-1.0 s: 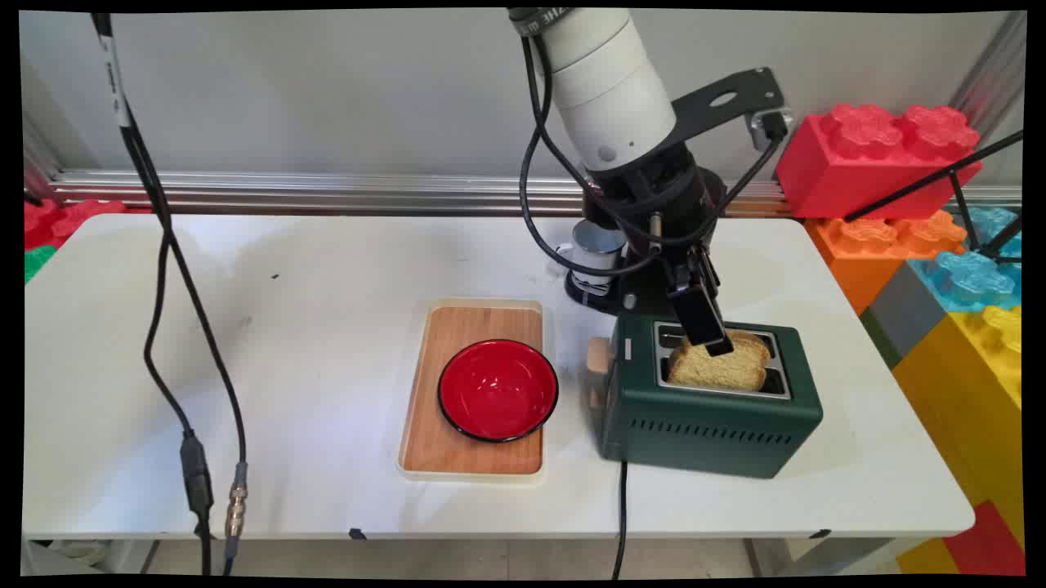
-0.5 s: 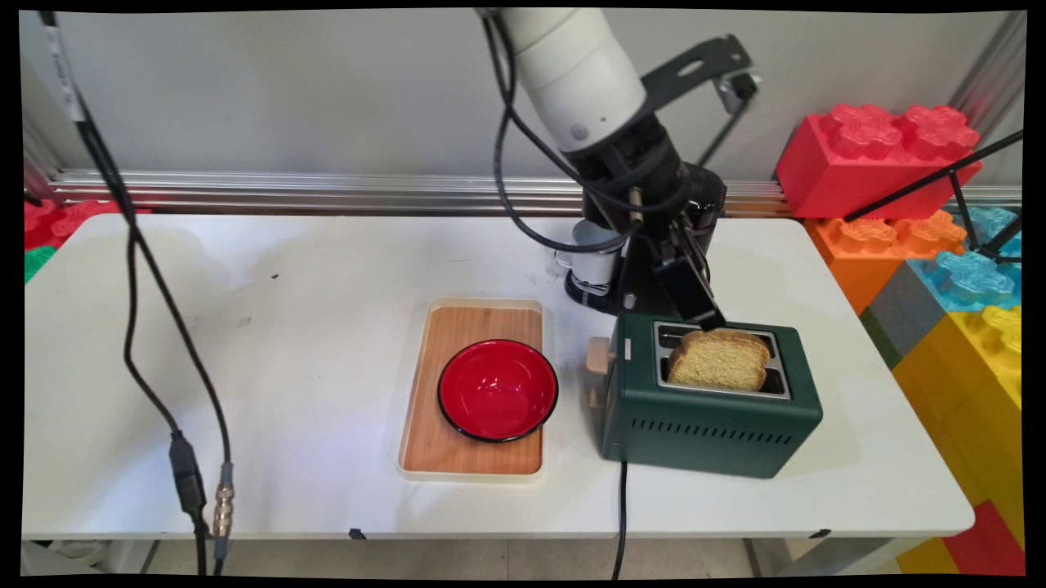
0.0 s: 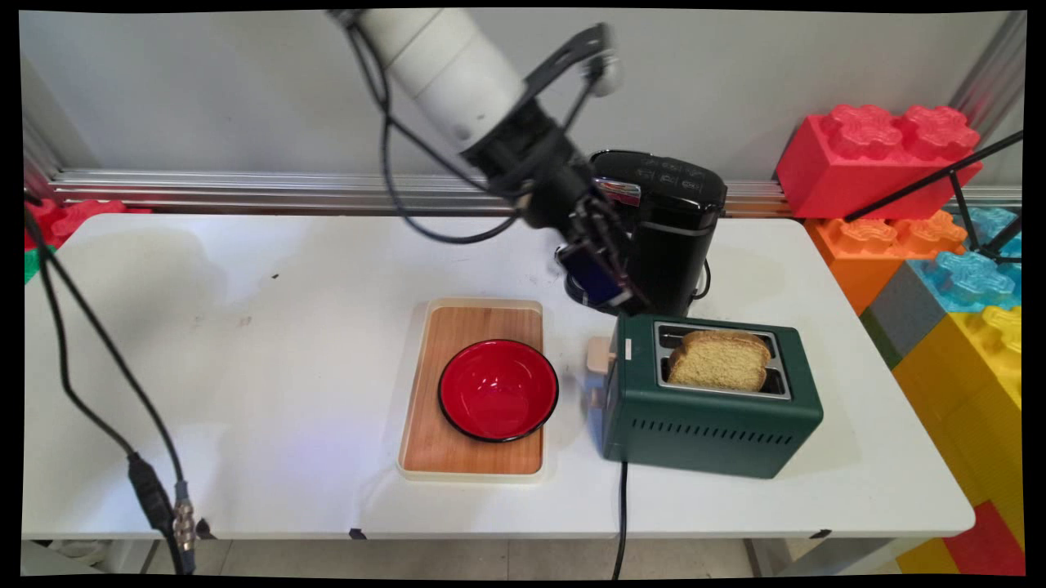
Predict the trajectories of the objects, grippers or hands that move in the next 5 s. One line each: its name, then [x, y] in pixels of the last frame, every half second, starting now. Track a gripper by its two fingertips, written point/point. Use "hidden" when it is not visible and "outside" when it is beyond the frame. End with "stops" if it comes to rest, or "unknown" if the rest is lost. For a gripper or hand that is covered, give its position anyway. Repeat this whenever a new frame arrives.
slice of bread: [719, 363] [719, 363] [719, 363] [719, 363] [719, 363] [719, 363] [719, 363] [719, 363] [718, 369] [717, 377] [716, 384]
beige toaster lever: [598, 354] [598, 354] [598, 354] [598, 354] [598, 354] [598, 354] [598, 354] [598, 354] [597, 362] [596, 370] [595, 377]
black robot gripper: [637, 310]/[629, 255] [589, 319]/[589, 262] [575, 327]/[577, 274] [585, 317]/[587, 308] [589, 325]/[592, 317] [593, 339]/[597, 330] [597, 345]/[600, 336] [603, 349]/[606, 341] [602, 357]/[605, 349] [600, 365]/[603, 356] [598, 372]/[601, 364]

